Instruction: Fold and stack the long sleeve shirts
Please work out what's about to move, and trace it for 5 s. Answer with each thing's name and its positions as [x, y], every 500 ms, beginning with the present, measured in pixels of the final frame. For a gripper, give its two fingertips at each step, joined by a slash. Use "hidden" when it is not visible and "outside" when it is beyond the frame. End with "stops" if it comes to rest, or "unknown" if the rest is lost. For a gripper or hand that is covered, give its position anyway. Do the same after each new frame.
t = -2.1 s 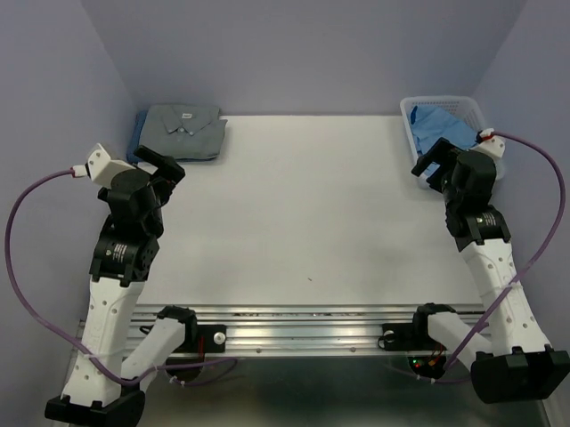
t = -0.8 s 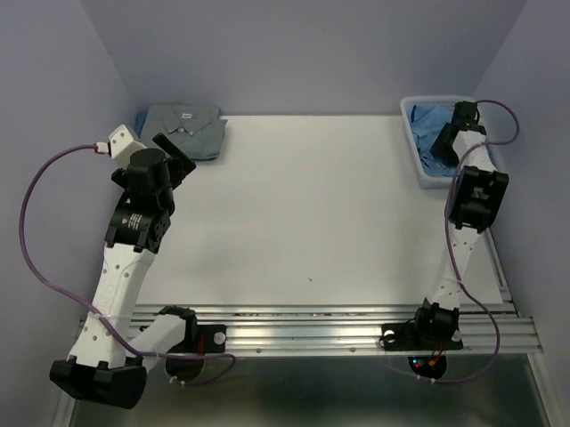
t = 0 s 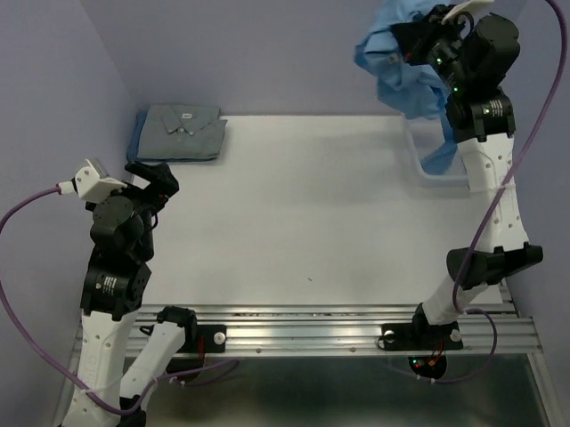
light blue long sleeve shirt: [417, 67] [298, 147] [294, 203] [294, 203] [294, 203] [294, 185] [294, 164] [259, 145] [271, 165] [292, 192] [312, 218]
robot's left gripper: [140, 185]/[167, 163] [136, 191]/[163, 168] [173, 214]/[198, 194] [218, 238]/[240, 221] [225, 235]/[241, 221] [231, 212]/[231, 212] [206, 145]/[206, 145] [121, 120]/[121, 120] [90, 172]/[90, 172] [176, 103]/[179, 99] [203, 146]/[228, 129]
robot's right gripper: [401, 25]/[401, 25] [328, 97]/[329, 97] [361, 173]/[390, 175] [359, 194]/[388, 196] [340, 188]/[366, 190] [328, 182]/[348, 183] [324, 134]/[324, 134] [374, 83]/[374, 83] [416, 168]/[416, 168] [351, 120]/[351, 120] [342, 150]/[362, 159]

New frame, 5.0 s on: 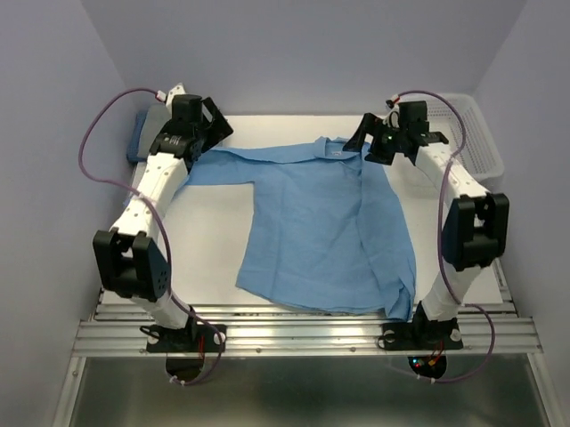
light blue long sleeve shirt: [312, 218] [312, 218] [305, 223] [297, 227] [289, 227] [285, 229] [289, 227] [292, 224] stops
robot's left gripper: [203, 146]/[228, 129] [259, 231]/[284, 222] [277, 254]/[300, 244] [245, 217]/[267, 202] [248, 180]/[271, 170] [215, 199]/[240, 183] [223, 239]/[247, 226] [211, 234]/[234, 219] [198, 234]/[220, 218] [201, 220]/[224, 202] [218, 197]/[241, 184]
robot's right gripper: [342, 150]/[363, 159] [351, 202]/[379, 206] [346, 201]/[373, 203] [325, 252]/[351, 256] [271, 275]/[297, 267] [326, 205]/[357, 202] [346, 211]/[369, 197] [386, 193]/[414, 186] [412, 186]/[443, 190] [366, 172]/[394, 174] [358, 221]/[385, 227]

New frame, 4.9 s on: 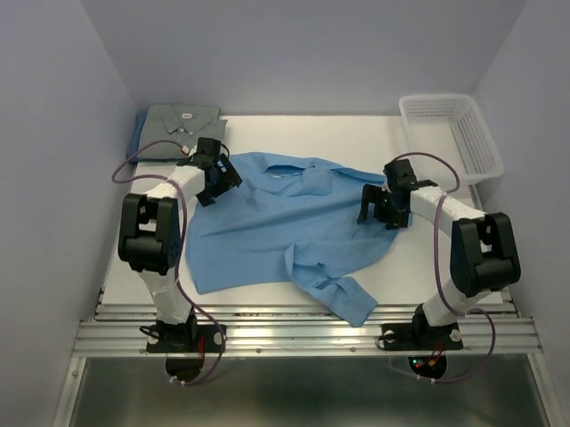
light blue long sleeve shirt: [296, 224] [297, 214] [301, 209] [304, 208] [304, 207] [304, 205] [303, 202] [301, 201] [301, 196] [299, 176] [283, 191]
robot's left gripper: [215, 200]/[237, 186] [223, 177]/[245, 165] [227, 169]/[249, 157] [196, 238]/[217, 216] [196, 271]/[215, 247] [206, 271]/[224, 248] [222, 256]/[222, 256] [221, 252]/[221, 252] [219, 244]/[219, 244] [179, 145]/[179, 145] [96, 120]/[96, 120]
robot's right gripper: [357, 222]/[383, 228] [361, 211]/[388, 216] [367, 206]/[393, 212] [336, 283]/[362, 276] [342, 295]/[348, 293] [372, 196]/[372, 196] [403, 202]/[405, 203] [388, 210]/[415, 222] [393, 209]/[395, 210] [438, 121]/[438, 121] outside

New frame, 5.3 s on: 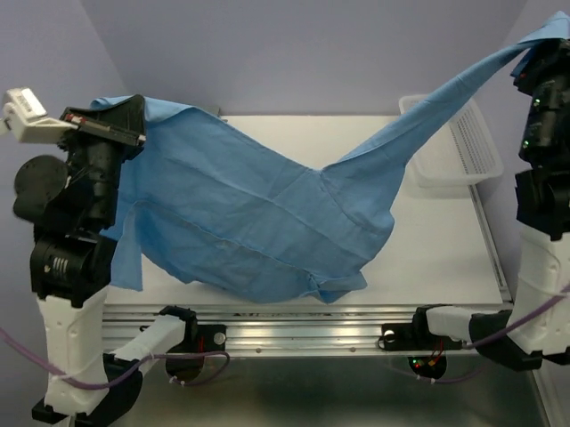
light blue long sleeve shirt: [272, 200] [280, 169] [277, 87] [288, 157] [287, 180] [291, 192] [298, 197] [298, 197] [298, 197] [304, 204] [310, 211]
robot's left gripper: [143, 93]/[143, 93] [223, 53]/[223, 53] [207, 7]/[207, 7] [245, 220]/[245, 220] [234, 246]/[235, 245] [228, 275]/[249, 258] [207, 235]/[231, 216] [224, 228]/[247, 212] [248, 205]/[271, 191] [243, 231]/[268, 220] [221, 245]/[245, 232]
robot's right gripper: [547, 28]/[549, 29] [464, 26]/[465, 26] outside [437, 167]/[438, 167] [441, 217]/[442, 217] [482, 214]/[487, 219] [488, 199]/[513, 231] [347, 187]/[374, 191] [336, 180]/[361, 181] [358, 188]/[384, 194] [370, 209]/[396, 219]

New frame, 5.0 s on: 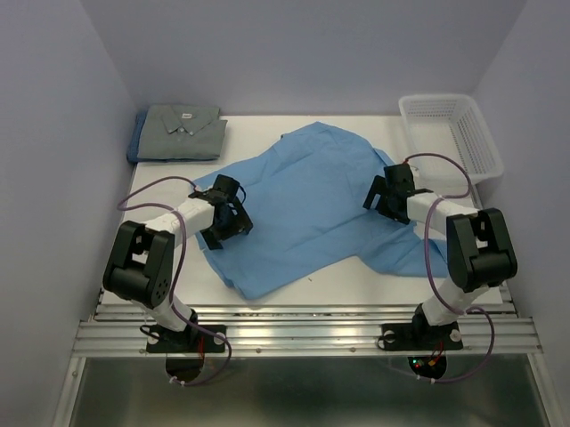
light blue long sleeve shirt: [309, 212] [318, 202] [322, 196] [322, 197] [318, 199] [318, 198] [319, 195] [320, 192] stops
robot's left gripper: [221, 246]/[246, 232] [233, 208]/[258, 199] [230, 188]/[257, 178] [235, 233]/[261, 223] [223, 243]/[248, 231] [224, 233]/[250, 222] [231, 175]/[257, 165] [231, 174]/[255, 167] [237, 165]/[261, 159] [207, 183]/[233, 169] [209, 252]/[231, 234]
robot's right gripper: [370, 207]/[396, 218] [377, 215]/[403, 227] [370, 195]/[398, 203] [364, 202]/[390, 210] [368, 206]/[395, 214] [377, 203]/[406, 210] [366, 187]/[393, 192] [377, 183]/[403, 190] [366, 178]/[393, 179] [389, 186]/[419, 198] [412, 236]/[436, 259]

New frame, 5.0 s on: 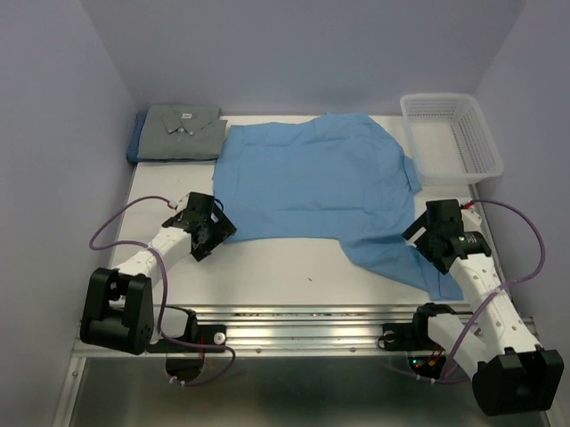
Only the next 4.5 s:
robot's left gripper: [210, 251]/[232, 233] [226, 234]/[228, 233] [229, 230]/[229, 230] [228, 228]/[228, 228] [227, 239]/[227, 239] [226, 227]/[226, 227] [229, 211]/[229, 211] [223, 210]/[223, 210] [209, 212]/[229, 192] [208, 207]/[228, 187]
robot's right gripper: [410, 238]/[434, 261] [398, 257]/[419, 282] [402, 266]/[402, 266] [422, 235]/[422, 235] [445, 245]/[445, 245] [425, 207]/[425, 207] [404, 152]/[404, 152] [384, 147]/[384, 147] [363, 146]/[363, 146] [362, 152]/[362, 152]

